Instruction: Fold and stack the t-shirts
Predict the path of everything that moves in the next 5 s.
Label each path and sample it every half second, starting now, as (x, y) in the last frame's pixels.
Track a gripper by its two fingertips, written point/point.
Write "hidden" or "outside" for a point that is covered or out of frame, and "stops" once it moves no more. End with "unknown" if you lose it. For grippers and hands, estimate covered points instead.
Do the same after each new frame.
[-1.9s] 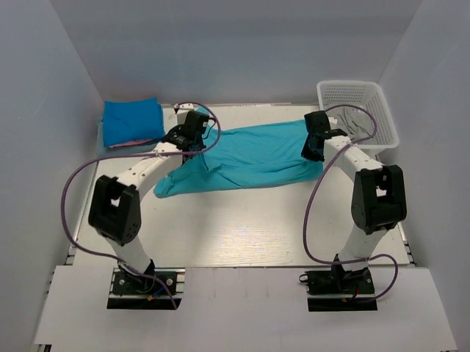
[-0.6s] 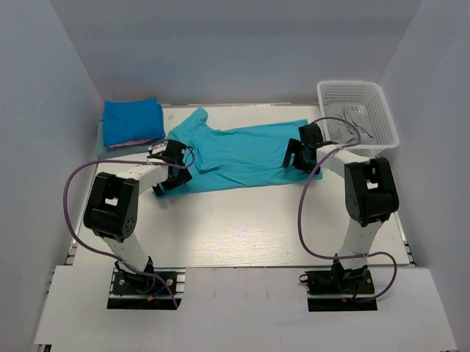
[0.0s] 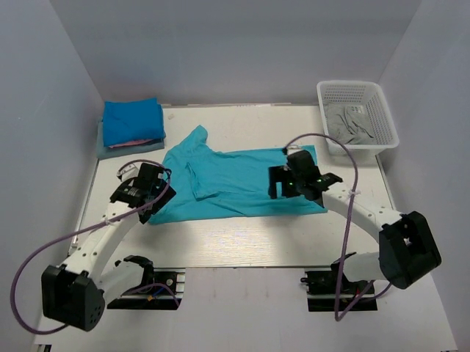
robot's left gripper: (150, 214)/(168, 196) (161, 204)/(176, 185) (162, 200)/(175, 179) (153, 188)/(165, 166) (131, 161)/(144, 138) (127, 163)/(140, 141) (130, 166)/(144, 144) (135, 163)/(151, 145) (154, 137)/(174, 125) (187, 127)/(206, 124) (182, 126)/(200, 123)
robot's right gripper: (269, 192)/(289, 189) (213, 200)/(222, 180) (201, 198)/(203, 176) (197, 198)/(196, 176) (197, 199)/(195, 179) (194, 186)/(194, 186) (204, 175)/(204, 175) (212, 167)/(213, 166) (221, 156)/(239, 145) (262, 142)/(284, 139) (269, 148)/(291, 146)

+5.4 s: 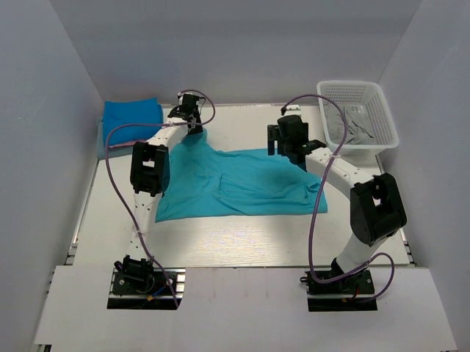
teal t-shirt: (234, 181) (234, 181) (235, 180) (235, 180) (235, 180) (236, 181) (237, 186) stops
robot's left gripper: (187, 134)/(197, 132) (189, 132)/(189, 132) (178, 133)/(178, 133) (178, 134)/(178, 134) (178, 130)/(178, 130) (172, 137)/(172, 137) (169, 162)/(169, 162) (167, 195)/(167, 195) (161, 209)/(174, 198) (171, 194)/(190, 181) (179, 188)/(197, 176)
robot's right gripper: (274, 146)/(296, 145) (284, 141)/(305, 143) (295, 136)/(315, 140) (298, 139)/(315, 143) (305, 145)/(307, 145) (307, 150)/(307, 150) (310, 151)/(310, 151) (313, 159)/(313, 159) (320, 167)/(339, 178) (278, 168)/(298, 171) (287, 185)/(307, 191)

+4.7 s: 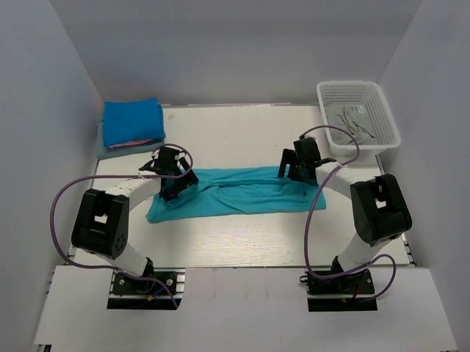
teal t-shirt: (238, 191) (239, 187) (235, 185) (235, 185) (234, 186) (234, 186) (234, 186) (234, 186) (234, 186) (233, 179) (233, 170)
robot's left gripper: (177, 195)/(195, 183) (188, 168)/(205, 157) (224, 129)/(239, 119) (231, 125)/(245, 114) (217, 96)/(234, 86) (209, 199)/(228, 195) (208, 241)/(228, 239) (207, 257)/(220, 256) (218, 255)/(218, 255) (211, 245)/(211, 245) (215, 206)/(215, 206)
robot's right gripper: (281, 174)/(301, 178) (277, 194)/(297, 199) (225, 249)/(242, 239) (224, 267)/(238, 251) (233, 251)/(251, 239) (254, 240)/(275, 234) (251, 255)/(268, 244) (251, 258)/(266, 250) (258, 257)/(259, 256) (257, 238)/(257, 238) (255, 201)/(255, 201)

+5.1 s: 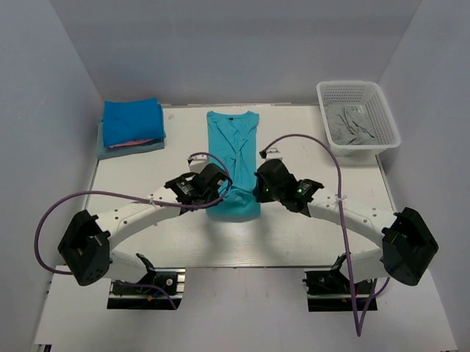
teal t-shirt: (233, 167) (232, 159) (232, 157) (232, 156) (232, 155) (232, 155) (232, 155) (233, 155) (233, 161) (232, 186) (231, 192)
robot's left gripper: (214, 199)/(214, 199) (211, 169)/(211, 169) (210, 161)/(210, 161) (213, 161)/(214, 161) (192, 133)/(212, 124) (193, 194)/(214, 188) (201, 197)/(214, 194) (212, 193)/(214, 193) (213, 196)/(213, 196) (213, 211)/(213, 211) (210, 209)/(210, 209)
robot's right gripper: (255, 192)/(255, 192) (254, 168)/(254, 168) (253, 158)/(253, 158) (251, 155)/(251, 155) (251, 135)/(271, 136) (256, 188)/(275, 191) (250, 193)/(264, 196) (253, 196)/(255, 197) (256, 196)/(256, 196) (258, 216)/(258, 216) (261, 216)/(261, 216)

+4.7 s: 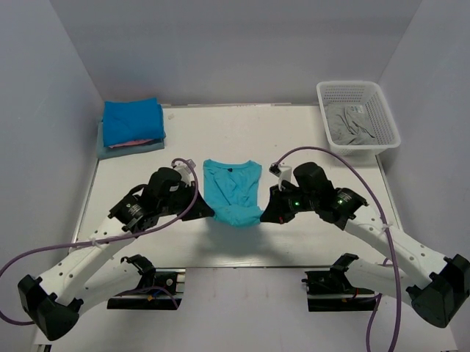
teal t-shirt: (232, 192) (230, 192) (228, 191) (227, 190) (227, 188) (228, 187) (228, 186) stops
robot's left gripper: (213, 212)/(213, 212) (207, 201)/(207, 200) (202, 188)/(202, 188) (204, 170)/(204, 170) (207, 164)/(207, 164) (195, 159)/(217, 151) (215, 165)/(235, 160) (212, 166)/(232, 161) (199, 157)/(220, 150) (208, 201)/(226, 195) (204, 201)/(223, 194)
robot's right gripper: (261, 218)/(261, 218) (259, 209)/(259, 209) (256, 195)/(256, 195) (257, 182)/(257, 182) (256, 171)/(256, 171) (249, 160)/(267, 160) (241, 171)/(255, 170) (240, 169)/(253, 168) (236, 166)/(248, 160) (238, 205)/(246, 203) (243, 204)/(252, 204)

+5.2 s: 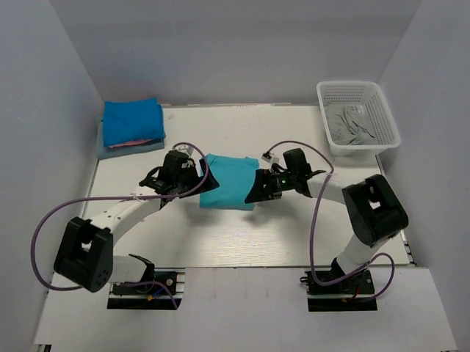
teal t-shirt: (228, 183) (228, 183) (228, 183) (225, 179) (202, 162) (176, 135) (157, 114) (143, 111) (131, 113) (129, 114) (129, 116)
robot's left gripper: (198, 191)/(218, 185) (192, 186)/(214, 181) (203, 181)/(216, 179) (210, 178)/(210, 178) (189, 147)/(189, 147) (165, 116)/(165, 116) (142, 97)/(142, 97) (119, 99)/(119, 99) (110, 106)/(110, 106) (106, 109)/(106, 109) (89, 109)/(112, 106)
robot's right gripper: (245, 201)/(256, 199) (255, 193)/(267, 186) (258, 192)/(272, 186) (262, 193)/(278, 187) (265, 194)/(283, 190) (265, 196)/(283, 192) (263, 197)/(281, 193) (260, 194)/(277, 190) (258, 192)/(275, 189) stops

